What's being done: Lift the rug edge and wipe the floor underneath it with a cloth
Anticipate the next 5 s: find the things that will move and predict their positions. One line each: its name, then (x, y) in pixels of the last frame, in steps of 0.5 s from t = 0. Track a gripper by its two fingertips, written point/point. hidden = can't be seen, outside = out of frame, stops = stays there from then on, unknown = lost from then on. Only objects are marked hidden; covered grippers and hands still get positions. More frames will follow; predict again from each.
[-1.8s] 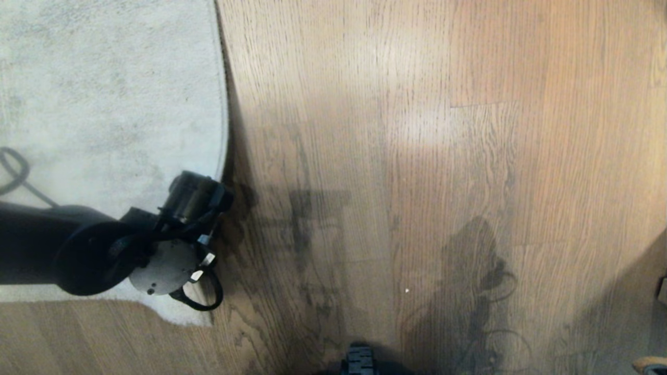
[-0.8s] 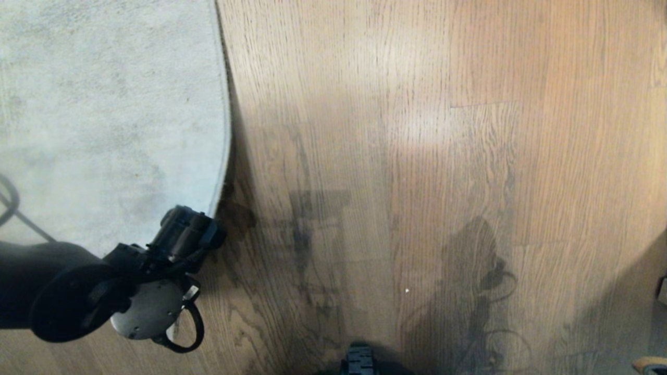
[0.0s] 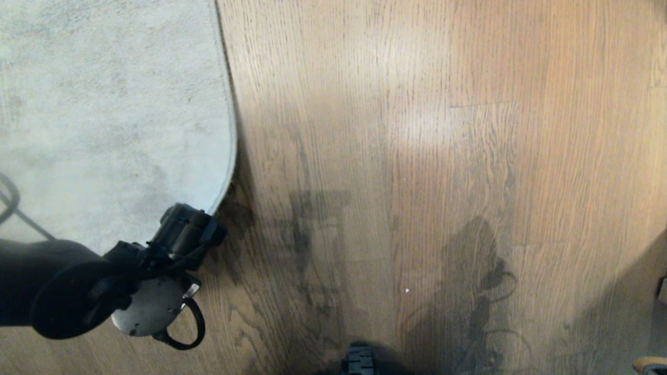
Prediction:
light gray rug: (107, 146) (107, 142) (103, 131) (100, 122) (98, 120) (97, 119) (96, 118) (97, 120) (105, 129) (113, 137) (119, 140)
robot's left gripper: (162, 269)/(167, 271) (162, 262)/(166, 265) (128, 237)/(133, 240) (67, 219)/(73, 222) (48, 186)/(55, 190) (46, 177)/(52, 181) (42, 182)/(48, 186) (43, 188)/(50, 191) (45, 188)/(51, 192) (45, 189)/(51, 192) (50, 196)/(56, 200)

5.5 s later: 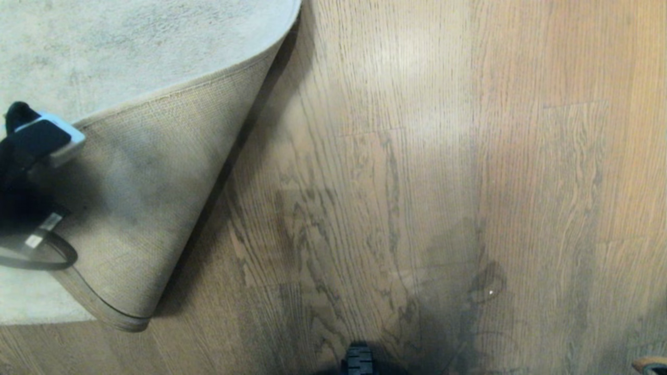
light gray rug: (121, 142) (121, 142) (121, 142) (122, 140) (128, 133) (134, 129) (140, 129) (149, 129) (157, 129) (169, 128) (176, 126)
robot's left gripper: (51, 197)/(57, 201) (51, 198)/(57, 202) (48, 196)/(55, 200) (49, 196)/(56, 199) (50, 195)/(57, 199) (50, 198)/(56, 201) (81, 209)/(87, 213) (128, 233)/(133, 236) (147, 242)/(150, 247) (191, 235)/(193, 239) (210, 210)/(212, 215)

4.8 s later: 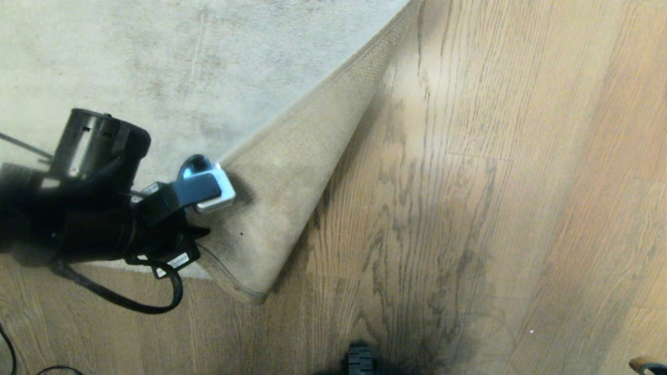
light gray rug: (175, 128) (176, 123) (174, 122) (172, 122) (172, 122) (172, 122) (172, 122) (170, 122) (165, 123) stops
orange and gray cloth: (654, 368) (654, 368) (652, 366) (638, 324) (543, 262) (448, 243) (390, 245) (355, 239) (325, 258) (333, 283) (341, 308)
robot's left gripper: (204, 231)/(206, 235) (208, 181)/(210, 185) (205, 176)/(207, 180) (205, 175)/(207, 179) (204, 177)/(206, 181) (205, 177)/(207, 181) (205, 176)/(206, 180) (203, 176)/(205, 180) (196, 176)/(198, 181) stops
robot's right gripper: outside outside outside (651, 322)/(659, 314) (522, 260)/(526, 253) (432, 242)/(436, 236) (381, 247)/(386, 243) (347, 237)/(353, 233) (317, 259)/(324, 256) (314, 290)/(321, 285) (334, 311)/(340, 307)

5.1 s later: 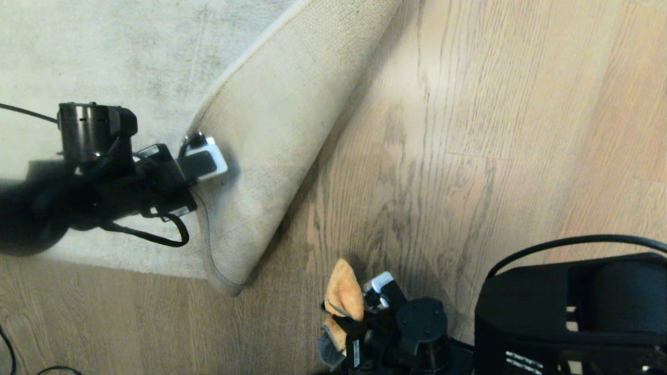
orange and gray cloth: (342, 311) (372, 278) (401, 244) (406, 230) (361, 258) (332, 275) (341, 258) (380, 225) (393, 223) (356, 270) (331, 302)
robot's right gripper: (337, 309)/(343, 305) (369, 278)/(375, 276) (401, 242)/(407, 240) (416, 220)/(422, 219) (348, 270)/(355, 266) (322, 281)/(329, 277) (339, 259)/(345, 257) (387, 218)/(393, 217) (416, 205)/(423, 204) (362, 264)/(369, 260) (325, 304)/(332, 299)

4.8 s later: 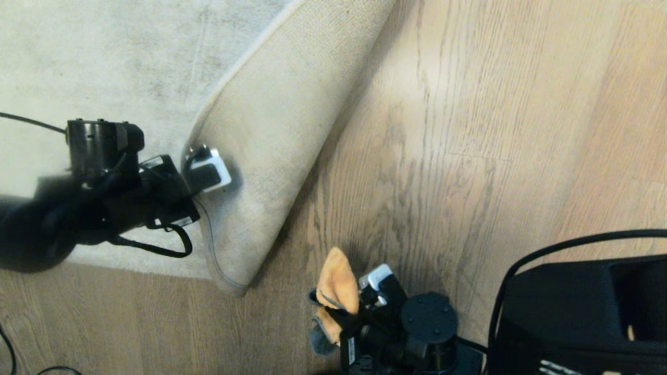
orange and gray cloth: (333, 298) (349, 289) (381, 251) (421, 240) (417, 271) (395, 284) (379, 279) (362, 274) (398, 228) (454, 202) (533, 200)
robot's right gripper: (330, 299)/(337, 294) (347, 290)/(353, 287) (383, 247)/(389, 246) (413, 236)/(420, 234) (427, 272)/(434, 269) (348, 302)/(355, 297) (325, 312)/(333, 308) (355, 279)/(361, 277) (399, 229)/(406, 228) (448, 203)/(455, 203) (522, 198)/(531, 197)

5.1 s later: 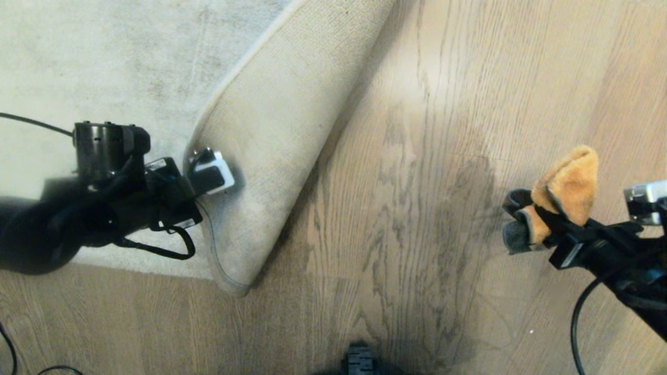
orange and gray cloth: (553, 200) (629, 215) (648, 273) hidden hidden hidden (659, 371) (654, 370) stops
robot's right gripper: (542, 204)/(551, 203) (618, 214)/(629, 214) (658, 259)/outside outside outside outside outside outside stops

